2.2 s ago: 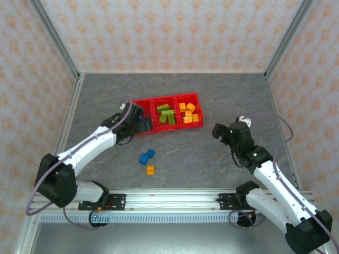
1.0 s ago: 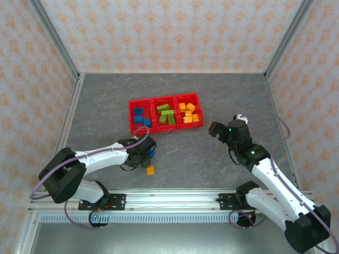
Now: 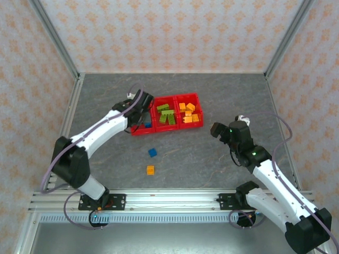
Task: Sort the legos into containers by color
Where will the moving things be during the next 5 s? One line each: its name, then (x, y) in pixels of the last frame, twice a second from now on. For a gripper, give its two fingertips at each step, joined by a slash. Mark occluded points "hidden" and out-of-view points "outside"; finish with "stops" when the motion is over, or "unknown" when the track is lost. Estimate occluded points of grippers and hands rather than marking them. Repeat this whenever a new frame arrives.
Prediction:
robot's left gripper: (138, 118)/(144, 117) (138, 110)/(144, 110) (133, 109)/(149, 108) (131, 119)/(151, 118) (139, 147)/(152, 144) (145, 151)/(156, 147) (147, 154)/(156, 151) (148, 154)/(154, 152) (148, 152)/(153, 151) (146, 123)/(151, 122) (136, 105)/(141, 104)

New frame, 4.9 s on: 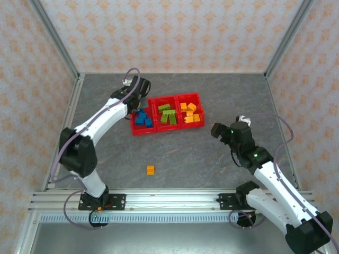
robot's left gripper: (134, 103)/(139, 102) (142, 102)/(148, 102) (132, 97)/(150, 94) (126, 130)/(145, 126) (140, 159)/(159, 158) (139, 174)/(157, 173) (145, 172)/(158, 171) (147, 168)/(153, 168) (155, 156)/(161, 155) (176, 123)/(181, 122) (186, 104)/(191, 103)

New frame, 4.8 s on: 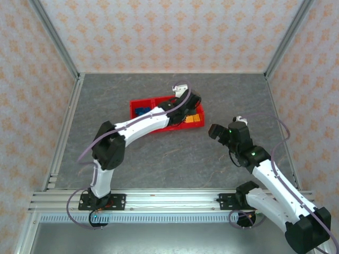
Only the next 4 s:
robot's left gripper: (183, 105)/(188, 104) (188, 99)/(195, 98) (180, 99)/(197, 98) (169, 93)/(188, 90) (117, 118)/(133, 110) (94, 125)/(113, 117) (88, 128)/(108, 121) (91, 118)/(110, 112) (92, 119)/(110, 113)
robot's right gripper: (214, 128)/(231, 135) (214, 128)/(231, 135) (214, 128)/(232, 135) (215, 127)/(232, 133) (224, 119)/(243, 124) (229, 117)/(247, 121) (230, 117)/(248, 122) (232, 114)/(251, 120) (232, 114)/(250, 120)

